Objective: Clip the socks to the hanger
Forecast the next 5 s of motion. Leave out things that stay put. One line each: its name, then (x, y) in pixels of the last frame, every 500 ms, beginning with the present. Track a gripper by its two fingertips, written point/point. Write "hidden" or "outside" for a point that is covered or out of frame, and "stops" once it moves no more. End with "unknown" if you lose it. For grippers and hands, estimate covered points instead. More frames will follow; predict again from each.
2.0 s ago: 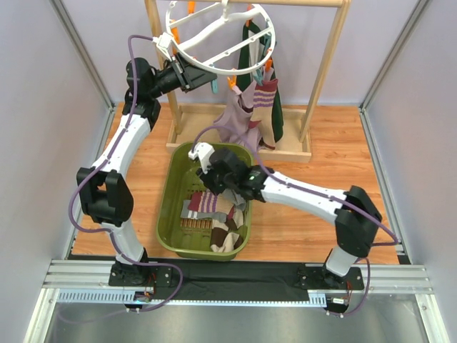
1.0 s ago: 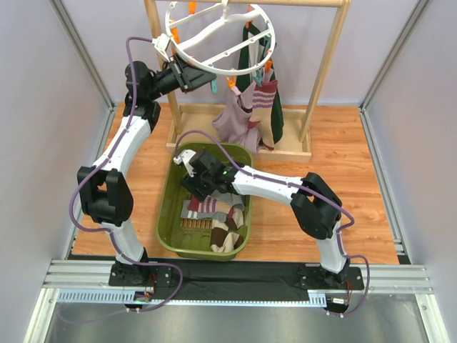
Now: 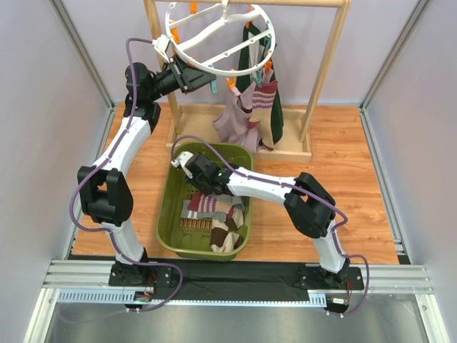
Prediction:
grey sock with white stripes: (227, 197) (235, 183) (237, 157) (233, 144) (230, 132) (228, 123) (225, 120) (224, 119) (224, 118) (229, 121) (228, 122)
robot's right gripper: (203, 187)/(205, 186) (218, 166)/(218, 166) (224, 135)/(224, 135) (221, 98)/(221, 98) (220, 96)/(220, 96) (221, 95)/(221, 95) (221, 91)/(221, 91) (220, 90)/(220, 90) (219, 90)/(219, 90) (219, 86)/(219, 86) (219, 83)/(219, 83)

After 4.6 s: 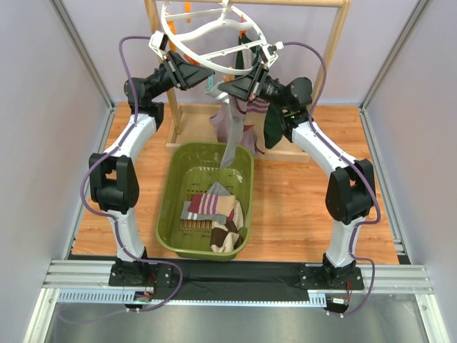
white round clip hanger: (214, 36) (213, 36) (213, 36) (215, 36) (216, 37) (217, 37) (220, 38) (233, 41) stops
grey sock with white stripes: (230, 122) (227, 122) (224, 122) (220, 122) (212, 122) (217, 118) (236, 108) (278, 86) (289, 81) (290, 84) (290, 87)
robot's left gripper: (214, 71)/(212, 70) (213, 71)/(212, 70) (217, 75)/(212, 72) (213, 92)/(213, 90) (187, 121)/(202, 118) (149, 144)/(170, 139) (164, 141)/(184, 137) (189, 109)/(203, 108) (205, 84)/(217, 85) (207, 87)/(220, 89) (214, 92)/(223, 96)
robot's right gripper: (219, 85)/(219, 85) (219, 83)/(219, 83) (218, 81)/(218, 82) (220, 91)/(224, 93) (217, 127)/(230, 120) (200, 129)/(201, 128) (250, 119)/(252, 118) (284, 102)/(297, 100) (273, 106)/(291, 105) (270, 90)/(284, 85) (254, 75)/(267, 68)

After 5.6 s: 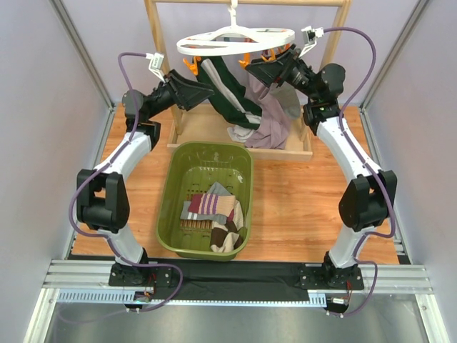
white round clip hanger: (236, 41) (237, 41) (239, 38) (244, 36) (249, 36) (253, 36) (253, 36) (253, 36) (250, 37) (247, 37) (244, 38)
grey sock with white stripes: (288, 87) (286, 85) (287, 85) (290, 83) (288, 85) (286, 88) (288, 89) (288, 89) (286, 92) (284, 95) (282, 97)
robot's left gripper: (211, 86)/(213, 91) (211, 86)/(216, 91) (219, 55)/(226, 64) (229, 53)/(239, 56) (230, 60)/(248, 58) (226, 58)/(246, 54) (234, 65)/(250, 62) (240, 62)/(249, 60) (243, 60)/(249, 59) (241, 65)/(248, 64) (232, 66)/(238, 66)
robot's right gripper: (247, 65)/(252, 60) (242, 64)/(244, 60) (241, 64)/(241, 63) (247, 63)/(248, 62) (247, 66)/(247, 65) (245, 69)/(246, 68) (245, 70)/(246, 69) (245, 70)/(246, 69) (244, 75)/(256, 68) (259, 116)/(276, 112) (215, 182)/(226, 173)

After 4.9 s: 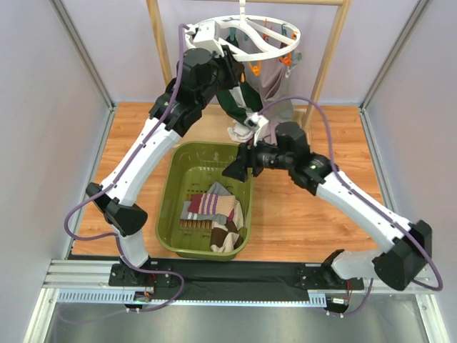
maroon and beige sock with purple stripes: (214, 205) (214, 206) (214, 206) (214, 204) (221, 191) (228, 175) (243, 140) (253, 121) (258, 111) (257, 115) (240, 144)
robot's left gripper: (236, 66)/(242, 65) (229, 66)/(235, 65) (228, 65)/(234, 65) (228, 65)/(234, 65) (226, 67)/(232, 66) (224, 68)/(230, 67) (226, 69)/(231, 67) (233, 71)/(237, 69) (238, 68)/(241, 66) (240, 68)/(240, 68) (218, 81)/(218, 81)
robot's right gripper: (223, 172)/(233, 164) (201, 196)/(211, 189) (203, 203)/(211, 196) (207, 200)/(207, 200) (218, 171)/(219, 171) (227, 172)/(227, 172) (248, 131)/(248, 131) (259, 102)/(259, 102) (260, 101)/(260, 101) (265, 102)/(265, 102) (237, 127)/(237, 127)

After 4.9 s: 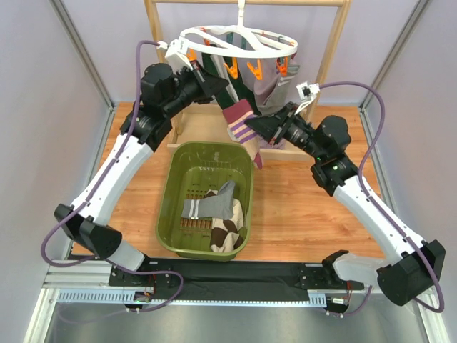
grey sock with white stripes: (279, 95) (281, 96) (278, 99) (277, 99) (277, 99) (277, 99) (278, 100) (278, 102) stops
maroon and beige sock with purple stripes: (243, 130) (226, 207) stops
robot's left gripper: (227, 81)/(227, 81) (202, 78)/(204, 78) (211, 78)/(217, 78) (202, 78)/(209, 78) (203, 80)/(210, 80) (218, 74)/(225, 72) (223, 70)/(230, 68) (242, 66)/(250, 64) (250, 70)/(260, 67) (252, 69)/(264, 65) (256, 68)/(271, 64)
robot's right gripper: (245, 120)/(245, 120) (221, 149)/(236, 142) (235, 83)/(249, 76) (233, 74)/(239, 68) (235, 69)/(237, 66) (236, 69)/(236, 68) (238, 71)/(242, 68) (247, 74)/(248, 73) (248, 77)/(249, 75) (249, 77)/(250, 76) (252, 76)/(253, 75)

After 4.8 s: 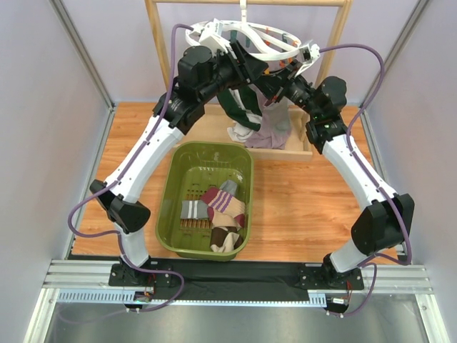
grey sock with white stripes: (278, 103) (279, 105) (279, 107) (279, 105) (278, 105) (277, 108) stops
robot's left gripper: (255, 68)/(267, 64) (258, 68)/(271, 66) (261, 68)/(268, 68) (259, 71)/(264, 70) (255, 72)/(260, 71) (249, 73)/(253, 71) (244, 73)/(247, 71) (244, 73)/(247, 71) (241, 72)/(244, 70) stops
robot's right gripper: (250, 76)/(252, 75) (250, 78)/(251, 76) (245, 83)/(249, 79) (253, 106)/(270, 94) (268, 134)/(285, 129) (220, 181)/(228, 175) (201, 204)/(208, 197) (204, 201)/(208, 197) (220, 190)/(220, 190) (218, 169)/(218, 169) (213, 176)/(214, 175)

